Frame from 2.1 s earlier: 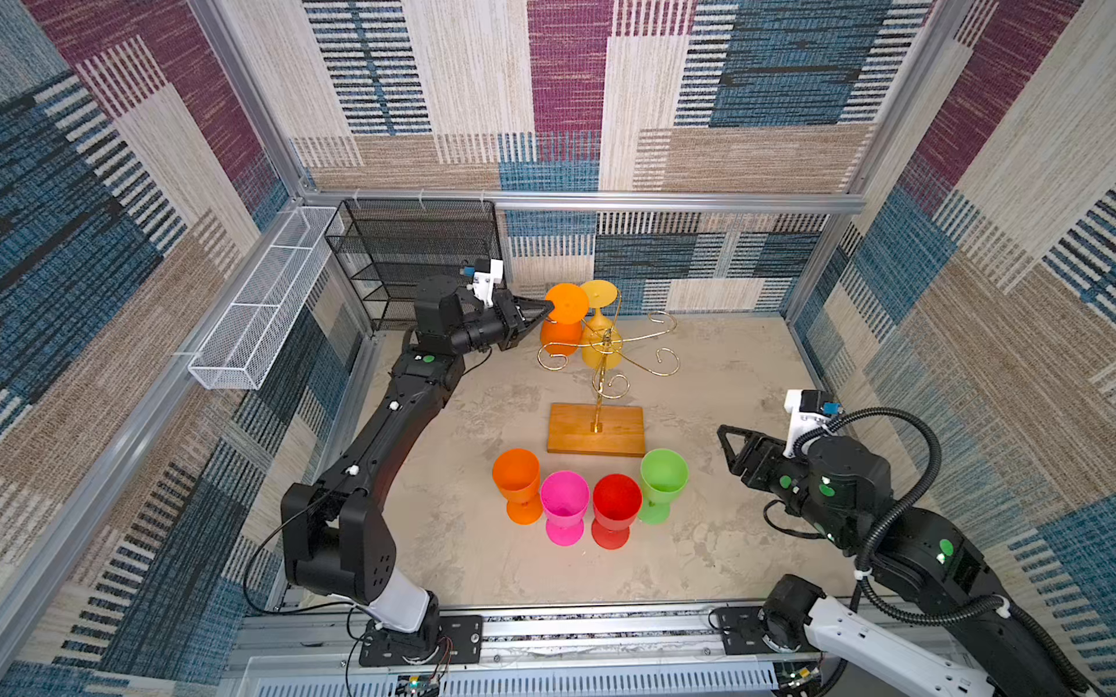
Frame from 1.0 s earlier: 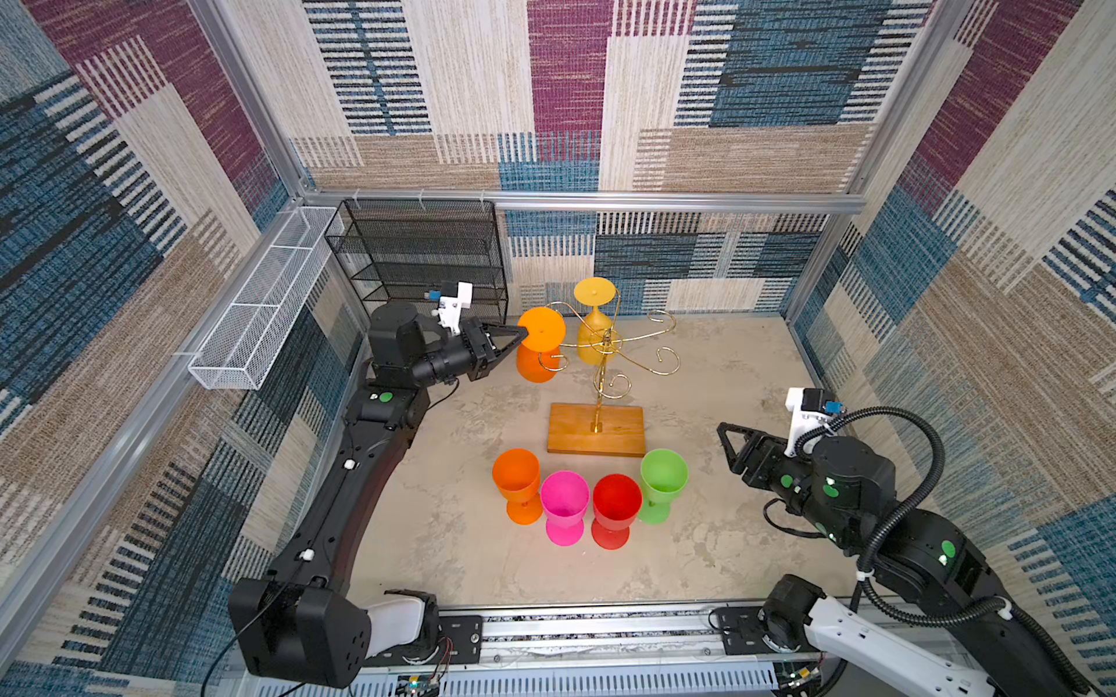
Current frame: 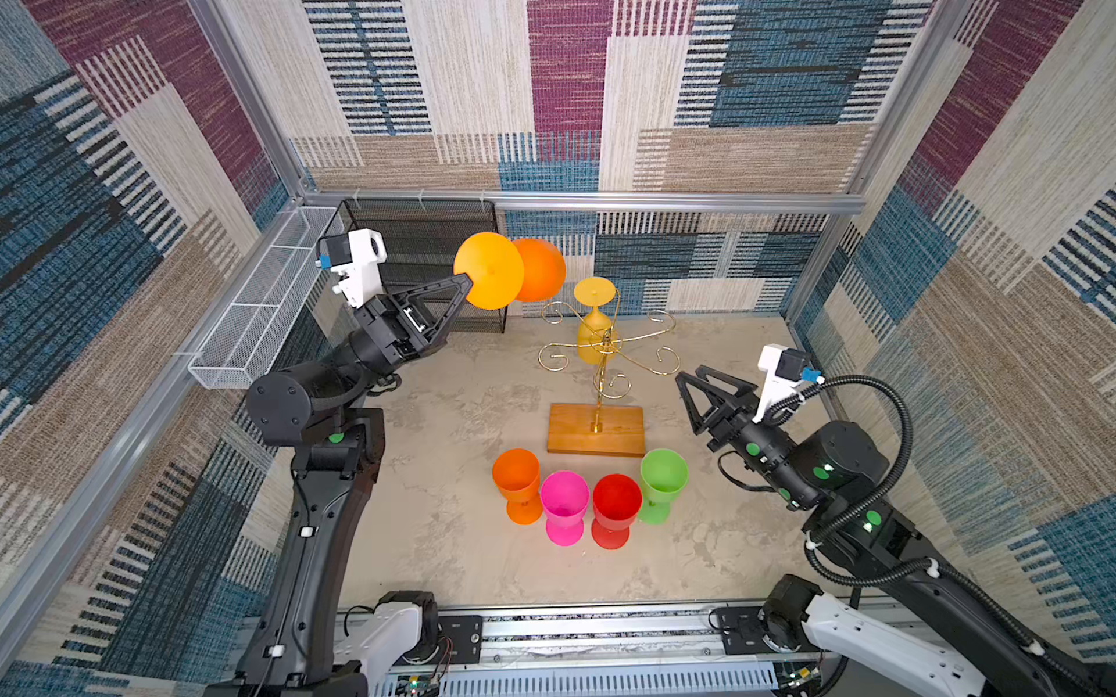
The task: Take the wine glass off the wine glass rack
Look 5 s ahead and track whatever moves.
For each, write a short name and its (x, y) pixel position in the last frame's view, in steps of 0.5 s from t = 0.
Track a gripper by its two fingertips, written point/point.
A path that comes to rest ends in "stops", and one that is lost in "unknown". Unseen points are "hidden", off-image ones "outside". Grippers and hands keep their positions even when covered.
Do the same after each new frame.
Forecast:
orange wine glass: (509, 270) (568, 277) (591, 287) (605, 294) (616, 298) (629, 301) (642, 303) (722, 314) (764, 349) (717, 416) (702, 435)
robot's left gripper: (470, 279)/(469, 279) (516, 285)/(514, 285) (532, 293)/(530, 293) (554, 299)/(552, 299) (561, 300)/(559, 299) (562, 298)/(560, 298) (576, 306)/(555, 296) (580, 307)/(560, 299) (585, 311)/(567, 303) (573, 317)/(557, 309) (564, 318)/(550, 311)
robot's right gripper: (677, 376)/(695, 370) (666, 349)/(672, 334) (664, 330)/(659, 311) (658, 330)/(650, 311) (661, 332)/(655, 319) (665, 336)/(663, 330) (668, 328)/(667, 328) (753, 260)/(754, 261) (753, 359)/(754, 360) (713, 415)/(714, 415) (693, 436)/(694, 436)

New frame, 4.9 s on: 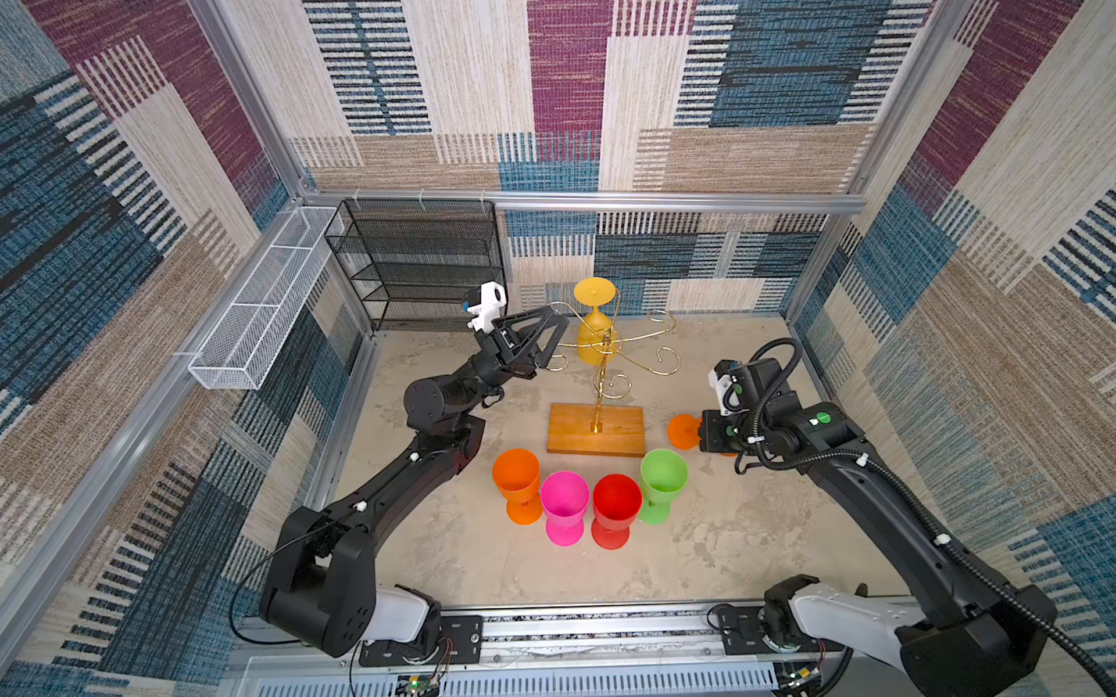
orange wine glass: (703, 434) (697, 441) (692, 448) (687, 443) (683, 435) stops
robot's left gripper: (565, 318)/(550, 311) (563, 319)/(549, 311) (563, 322)/(549, 314) (562, 324)/(549, 316) (557, 318)/(543, 310) (543, 272)/(544, 263) (548, 275)/(554, 264) (562, 275)/(569, 268) (580, 289)/(587, 284) stops
robot's right gripper: (699, 432)/(700, 432) (690, 450)/(691, 450) (685, 449)/(688, 449) (676, 442)/(686, 441) (677, 433)/(692, 431) (704, 415)/(727, 415) (735, 406)/(761, 410) stops

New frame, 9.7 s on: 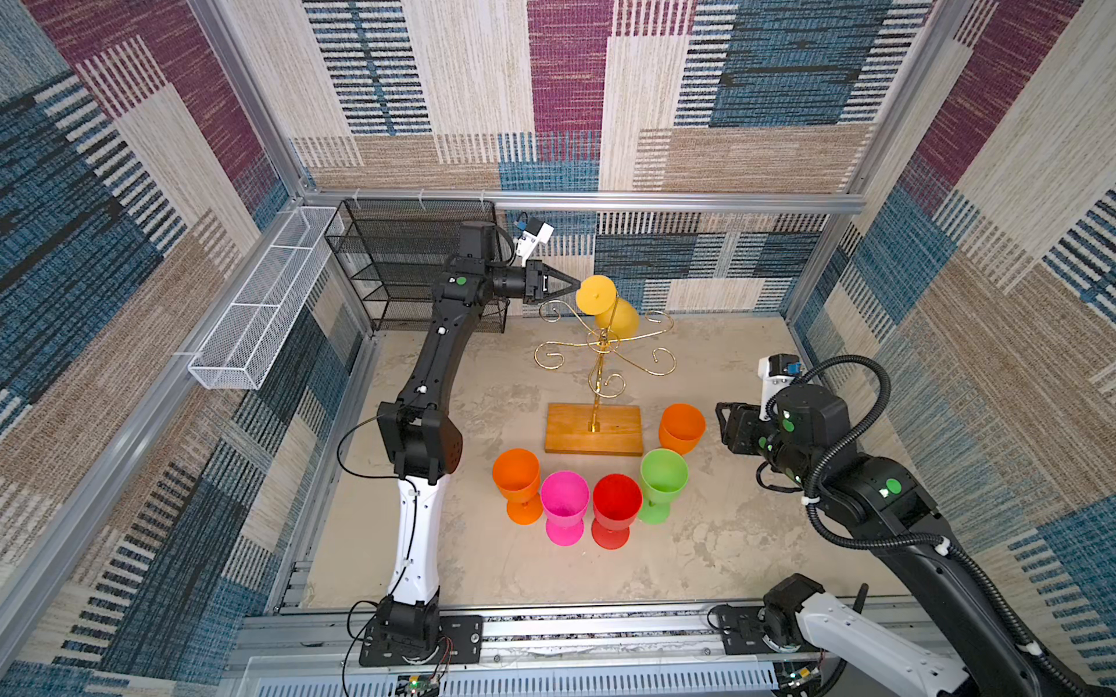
yellow wine glass: (607, 308) (598, 306) (590, 328) stops
robot's left gripper: (580, 285)/(580, 285) (578, 283)/(579, 283) (579, 273)/(579, 272) (569, 259)/(569, 258) (546, 242)/(546, 242) (521, 291)/(523, 291) (516, 337)/(518, 338) (520, 342)/(521, 342) stops
robot's right gripper: (718, 407)/(745, 409) (717, 407)/(744, 410) (717, 409)/(744, 412) (719, 402)/(745, 405) (681, 352)/(702, 351) (635, 257)/(655, 258) (609, 262)/(624, 266) (606, 287)/(620, 291) (602, 286)/(616, 290) stops

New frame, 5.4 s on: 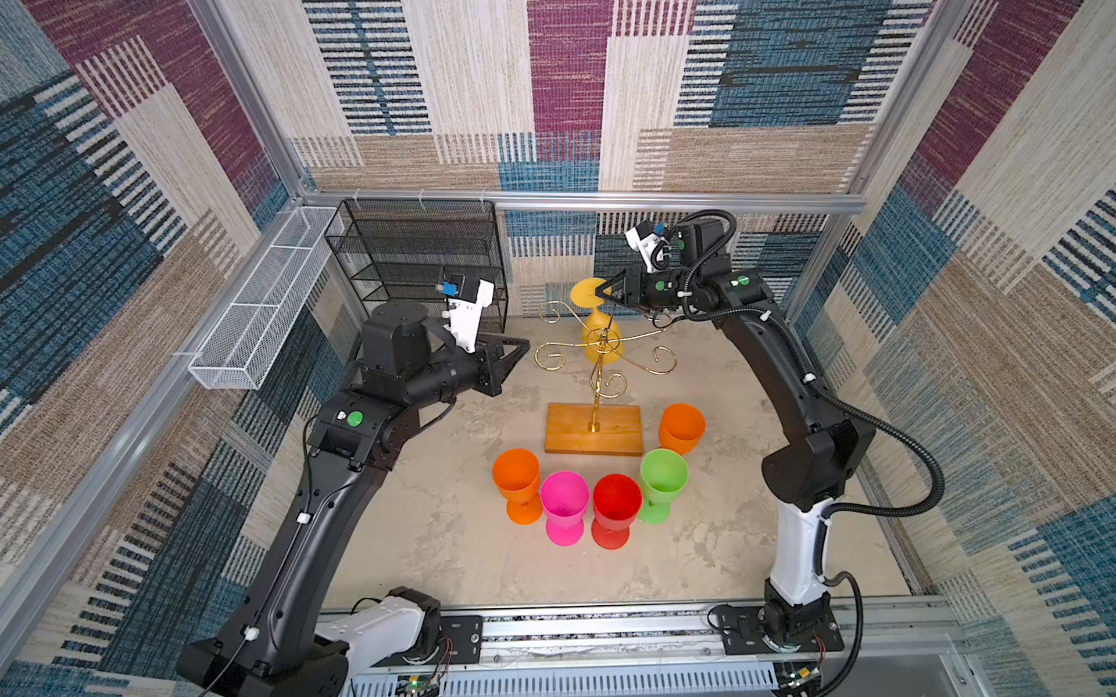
yellow wine glass: (598, 322) (596, 305) (600, 301) (600, 295) (608, 294) (614, 301) (600, 305) (581, 300) (586, 267) (602, 231) (621, 264)
robot's left gripper: (528, 344)/(529, 345) (529, 347)/(530, 347) (528, 349)/(529, 349) (528, 349)/(529, 349) (528, 350)/(530, 350) (529, 351)/(530, 351) (531, 353)/(532, 354) (531, 357)/(532, 357) (529, 359)/(530, 360) (529, 361)/(531, 361) (555, 344)/(556, 345)
robot's right gripper: (596, 291)/(604, 293) (600, 292)/(601, 293) (600, 288)/(601, 288) (601, 279)/(601, 279) (612, 277)/(612, 278) (620, 292)/(621, 292) (609, 294)/(609, 294) (589, 285)/(589, 286) (588, 258)/(589, 258) (620, 217)/(620, 217) (661, 260)/(661, 260)

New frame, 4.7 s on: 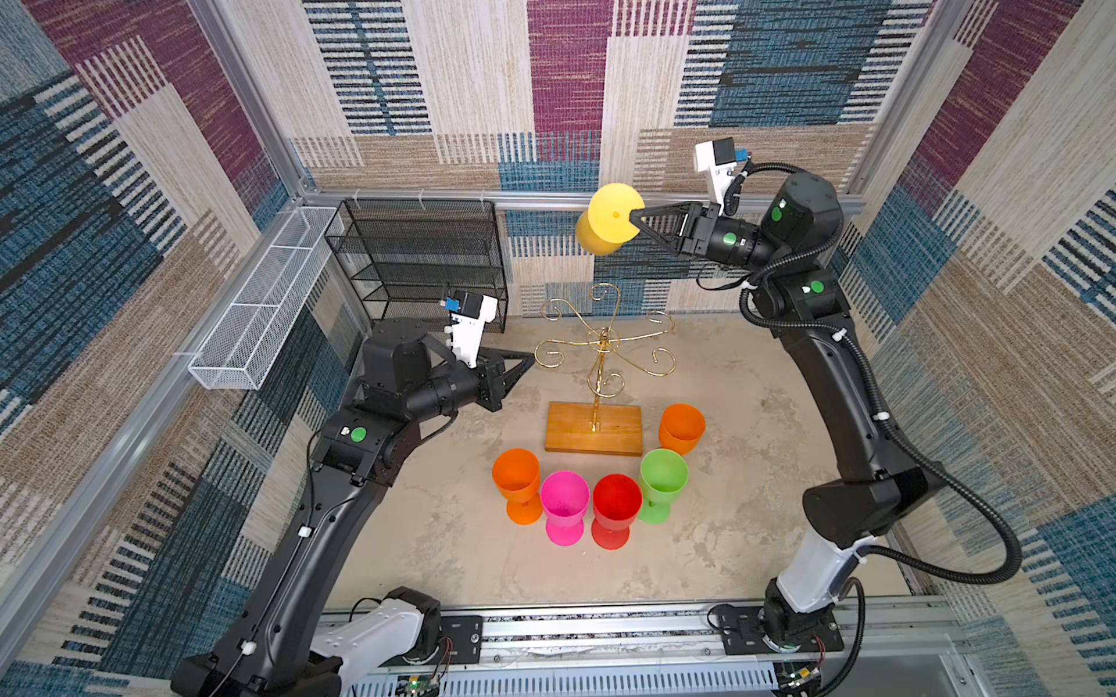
yellow wine glass: (609, 220) (628, 286) (643, 308) (642, 314) (643, 318) (639, 320) (631, 322) (622, 328) (605, 331) (528, 284) (477, 292)
robot's left gripper: (533, 358)/(534, 358) (562, 339)/(565, 342) (573, 334)/(577, 351) (585, 330)/(582, 348) (585, 331)/(583, 344) (583, 335)/(581, 343) (581, 339)/(580, 344) (577, 352)/(577, 354) (560, 359)/(559, 362) (510, 308)/(512, 310) (465, 311)/(467, 311)
robot's right gripper: (633, 216)/(633, 216) (669, 288)/(668, 288) (702, 318)/(700, 317) (701, 323)/(699, 323) (707, 328)/(706, 328) (714, 328)/(713, 328) (709, 326)/(708, 326) (708, 323)/(697, 325) (757, 300)/(743, 300) (803, 308)/(817, 314) (779, 320)/(801, 328)

